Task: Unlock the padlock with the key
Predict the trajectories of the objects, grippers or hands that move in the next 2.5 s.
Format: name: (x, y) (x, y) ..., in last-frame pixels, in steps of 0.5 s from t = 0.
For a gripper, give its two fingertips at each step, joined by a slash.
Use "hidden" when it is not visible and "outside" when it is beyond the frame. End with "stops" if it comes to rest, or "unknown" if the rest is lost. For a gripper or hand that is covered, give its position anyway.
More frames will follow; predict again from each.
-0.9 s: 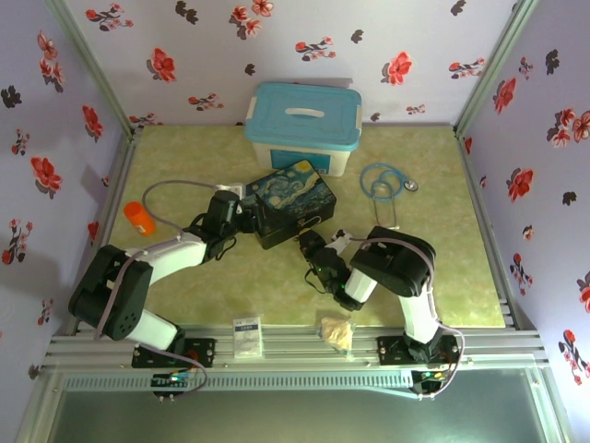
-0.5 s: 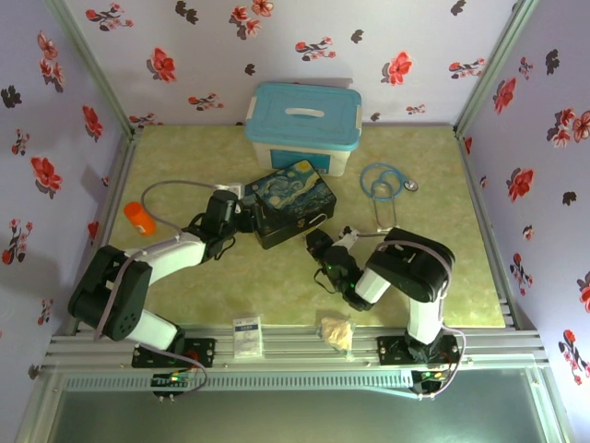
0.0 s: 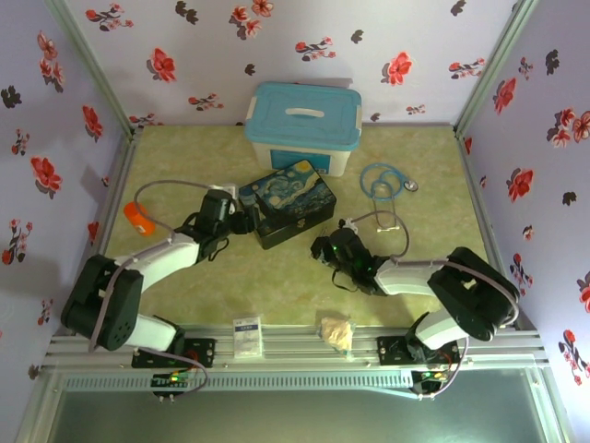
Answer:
robot's left gripper: (233, 214)/(254, 212) (245, 223)/(275, 228) (245, 249)/(275, 252) (234, 240)/(262, 237) (210, 229)/(241, 226) (157, 211)/(191, 203)
robot's right gripper: (316, 243)/(318, 244) (336, 262)/(339, 263) (342, 265)/(349, 268) (350, 265)/(358, 266) (353, 243)/(385, 248) (408, 213)/(440, 225)

